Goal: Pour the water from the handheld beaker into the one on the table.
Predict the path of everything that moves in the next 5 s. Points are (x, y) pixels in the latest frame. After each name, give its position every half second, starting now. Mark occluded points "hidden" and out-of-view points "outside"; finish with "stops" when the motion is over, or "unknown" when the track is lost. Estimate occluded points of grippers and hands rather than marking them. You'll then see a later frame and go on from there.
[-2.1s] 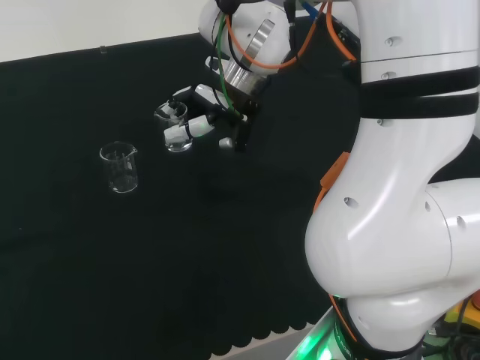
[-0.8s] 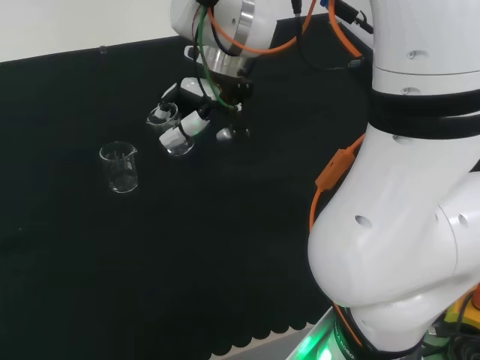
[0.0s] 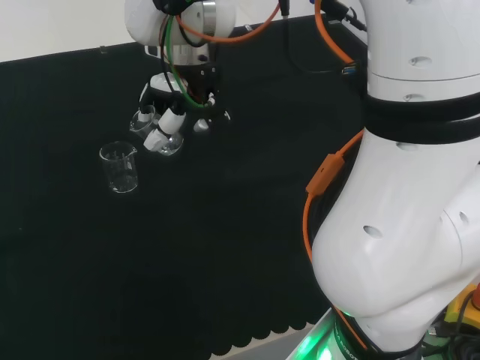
clear glass beaker: (156, 131) (154, 132) (152, 133) (151, 134) (151, 136) (152, 137) (149, 137) (146, 137) (144, 136) stops
robot's hand: (155, 134) (153, 138) (153, 138) (150, 137) (151, 138) (153, 138) (152, 137) (149, 136) (144, 136) stops

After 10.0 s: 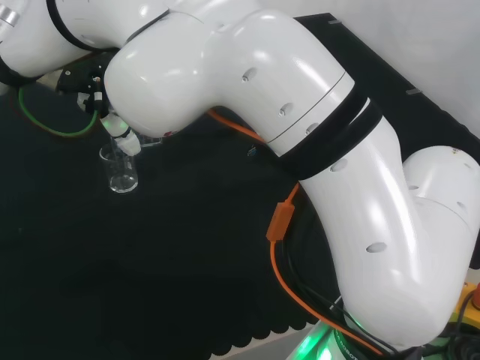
clear glass beaker: (136, 134) (136, 131) (134, 129) (132, 129) (133, 129) (134, 130) (135, 130) (134, 130) (134, 129) (136, 127) (139, 120)
robot's hand: (138, 132) (139, 128) (138, 127) (134, 128) (135, 128) (138, 128) (137, 128) (138, 127) (138, 128) (137, 126) (141, 120)

